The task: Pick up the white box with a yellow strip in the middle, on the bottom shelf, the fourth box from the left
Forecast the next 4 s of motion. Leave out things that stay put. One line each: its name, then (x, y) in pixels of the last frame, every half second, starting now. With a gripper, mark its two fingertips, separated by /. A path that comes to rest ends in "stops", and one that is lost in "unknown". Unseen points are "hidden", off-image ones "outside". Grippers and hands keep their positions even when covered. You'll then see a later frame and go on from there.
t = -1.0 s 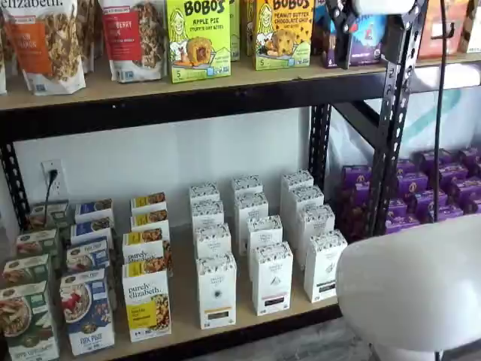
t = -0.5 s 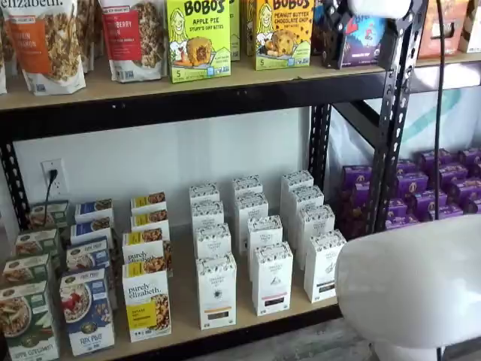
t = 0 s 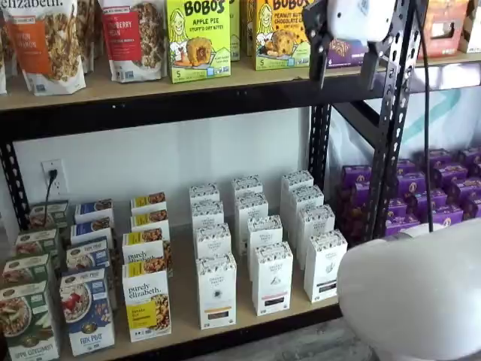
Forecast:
gripper: (315, 83)/(361, 85) (299, 108)/(344, 107) (289, 131)/(332, 126) (273, 152)/(313, 147) (255, 170)/(294, 164) (242, 185)/(279, 179) (239, 202)/(276, 195) (234, 222)/(269, 215) (229, 232)/(262, 225)

